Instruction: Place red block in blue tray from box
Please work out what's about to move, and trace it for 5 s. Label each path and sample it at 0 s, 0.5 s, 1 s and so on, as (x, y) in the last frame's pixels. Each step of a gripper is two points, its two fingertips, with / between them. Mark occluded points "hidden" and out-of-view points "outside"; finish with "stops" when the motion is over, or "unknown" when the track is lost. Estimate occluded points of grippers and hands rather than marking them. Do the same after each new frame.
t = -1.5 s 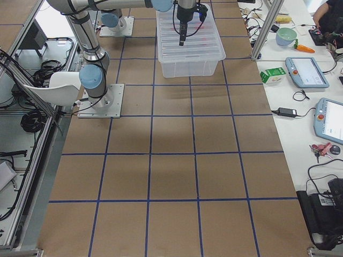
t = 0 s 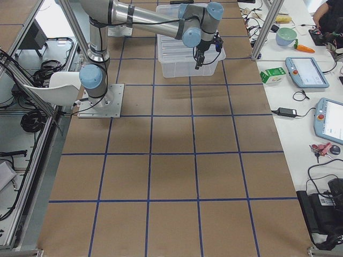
clear plastic box lid: (189, 32) (189, 32) (190, 36) (190, 41) (191, 44) (191, 48) (192, 51) stops
robot's left gripper: outside outside outside outside outside outside outside outside/(189, 3) (180, 10)/(188, 15) (177, 18)/(185, 23) (179, 23)/(186, 28)
robot's right gripper: (196, 58)/(196, 69) (196, 60)/(197, 71) (198, 66)/(199, 77) (199, 70)/(200, 81) (200, 74)/(200, 86) (200, 78)/(201, 90) (201, 81)/(201, 93) (200, 84)/(201, 97) (200, 83)/(201, 95) (198, 75)/(199, 87) (191, 63)/(192, 76)

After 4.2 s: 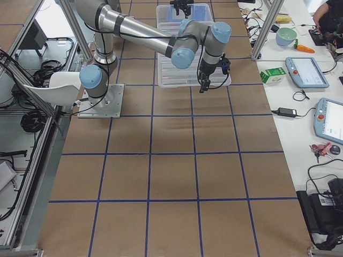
robot's left gripper: (178, 14)/(186, 19) (177, 20)/(185, 25) (179, 24)/(186, 30) (178, 27)/(185, 33) (180, 30)/(186, 35) (183, 32)/(186, 34) (187, 23)/(190, 25) (189, 8)/(192, 9) outside outside (190, 6)/(191, 8)
robot's right gripper: (200, 81)/(201, 93) (195, 70)/(197, 83) (189, 60)/(190, 73) (186, 59)/(187, 71) (185, 60)/(186, 72) (185, 59)/(185, 72) (185, 60)/(185, 72) (185, 62)/(186, 74) (189, 73)/(190, 86) (192, 89)/(194, 103) (189, 91)/(191, 105)

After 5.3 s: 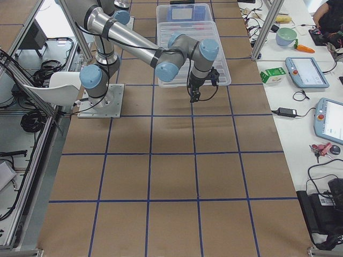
clear plastic box lid: (191, 53) (191, 50) (191, 47) (190, 40) (190, 36) (189, 34) stops
robot's left gripper: (190, 4)/(191, 8) outside outside outside outside outside stops
robot's right gripper: (190, 89)/(192, 102) (189, 86)/(191, 100) (189, 80)/(190, 93) (190, 73)/(190, 85) (189, 68)/(189, 80) (188, 65)/(188, 77) (188, 64)/(188, 76) (190, 61)/(190, 72) (184, 47)/(183, 59) (178, 39)/(178, 50) (177, 39)/(177, 50)

